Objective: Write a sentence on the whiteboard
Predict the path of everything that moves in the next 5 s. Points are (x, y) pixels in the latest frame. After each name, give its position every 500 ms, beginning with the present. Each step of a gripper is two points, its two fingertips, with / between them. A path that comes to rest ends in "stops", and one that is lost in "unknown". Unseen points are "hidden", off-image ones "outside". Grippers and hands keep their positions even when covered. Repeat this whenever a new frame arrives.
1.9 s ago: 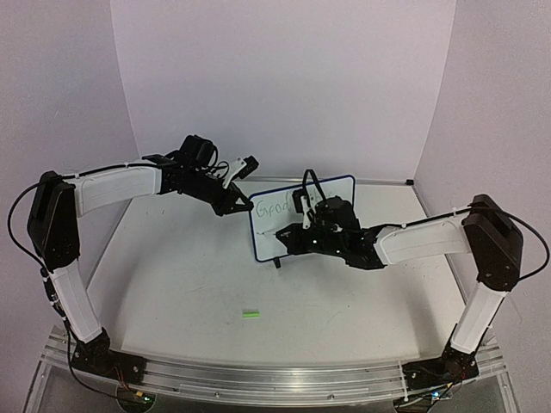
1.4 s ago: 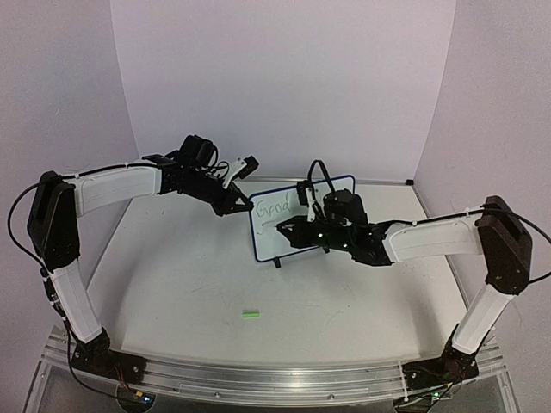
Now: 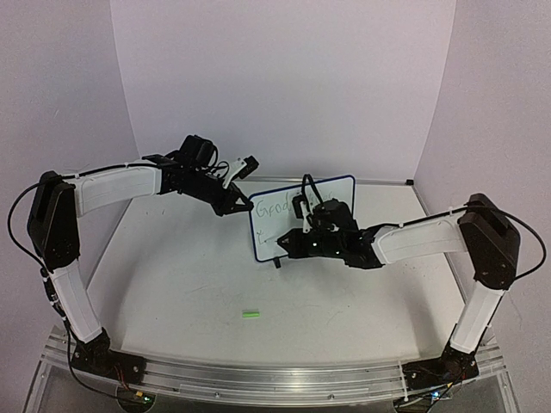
white marker: (284, 241) (288, 235) (285, 235) (283, 238) (284, 239) (288, 233) (286, 233) (286, 233) (294, 232) (296, 228) (295, 233)
right gripper: (277, 239)/(277, 244) (281, 232)/(281, 236) (278, 233)/(278, 237) (276, 236)/(276, 240) (278, 237)/(278, 241) (281, 231)/(281, 235) (280, 231)/(280, 235) (279, 230)/(279, 235) (287, 229)/(287, 234) (290, 226)/(290, 230) (289, 231)/(289, 235)

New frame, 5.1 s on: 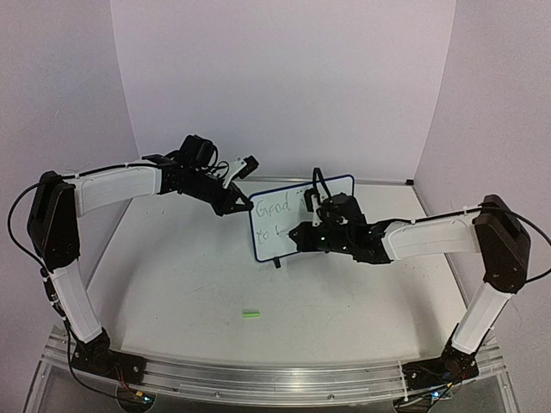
right gripper: (288, 231)/(288, 236) (295, 231)/(295, 236) (295, 223)/(295, 227) (290, 235)/(290, 240) (292, 243)/(292, 246) (295, 233)/(295, 237) (297, 226)/(297, 231) (294, 232)/(294, 236) (296, 229)/(296, 234) stops

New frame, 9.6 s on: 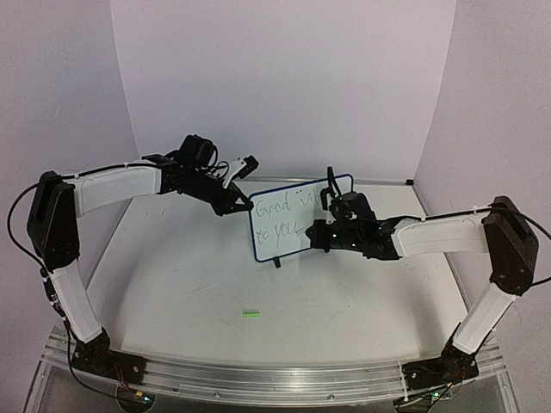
white marker: (311, 232) (314, 233) (317, 233) (318, 234) (318, 234) (339, 225) (348, 228) (353, 227) (362, 227) (357, 241) (356, 246)
left gripper: (253, 204)/(251, 209) (253, 204)/(251, 209) (253, 204)/(251, 209) (253, 204)/(251, 209) (253, 204)/(251, 209) (253, 204)/(251, 209) (250, 207)/(249, 212) (244, 210)/(244, 216) (234, 207)/(233, 213) (239, 259)/(239, 264) (251, 291)/(251, 296)
right gripper: (306, 231)/(306, 235) (309, 231)/(309, 235) (313, 231)/(313, 236) (313, 232)/(313, 236) (313, 232)/(313, 237) (333, 222)/(333, 226) (342, 225)/(342, 229) (347, 225)/(347, 229) (356, 225)/(356, 229) (349, 238)/(349, 243) (347, 244)/(347, 249)

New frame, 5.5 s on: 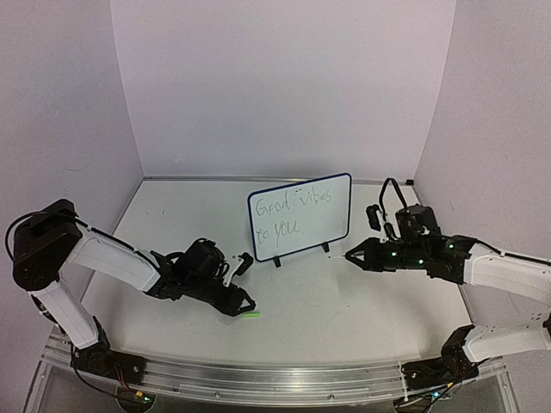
white marker: (355, 256) (356, 260) (356, 260) (356, 260) (353, 262) (335, 266) (317, 271) (300, 276) stops
green marker cap: (251, 314) (251, 314) (254, 318) hidden hidden hidden hidden (263, 302) stops
left gripper: (254, 303)/(253, 308) (256, 311)/(256, 318) (254, 317)/(256, 325) (257, 312)/(256, 320) (257, 313)/(257, 318) (256, 309)/(257, 315) (260, 304)/(260, 310) (263, 299)/(263, 305) stops
right gripper: (345, 254)/(345, 258) (346, 258)/(346, 262) (348, 258)/(348, 262) (348, 258)/(348, 262) (344, 260)/(344, 264) (328, 265)/(330, 271) (313, 270)/(315, 276) (297, 275)/(300, 281) stops

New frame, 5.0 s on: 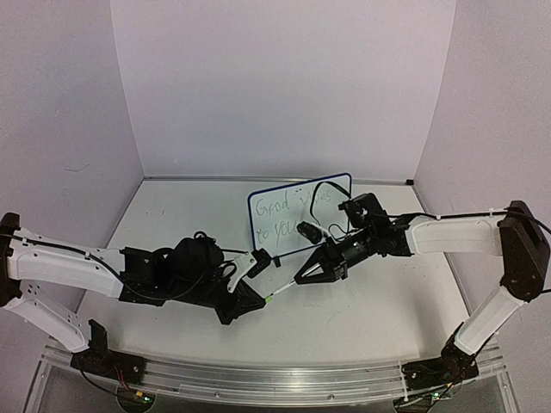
green marker cap: (264, 301) (264, 300) (266, 299) (258, 303) (259, 305) (262, 304) (264, 302) (265, 301) (270, 299) (277, 298) (281, 299)
left gripper: (263, 299)/(264, 305) (264, 298)/(265, 304) (266, 297)/(266, 303) (257, 302)/(257, 308) (259, 303)/(258, 310) (261, 302)/(261, 309) (263, 300)/(263, 307) (264, 299)/(265, 305) (270, 297)/(270, 303) (276, 296)/(276, 303) (280, 297)/(280, 304)

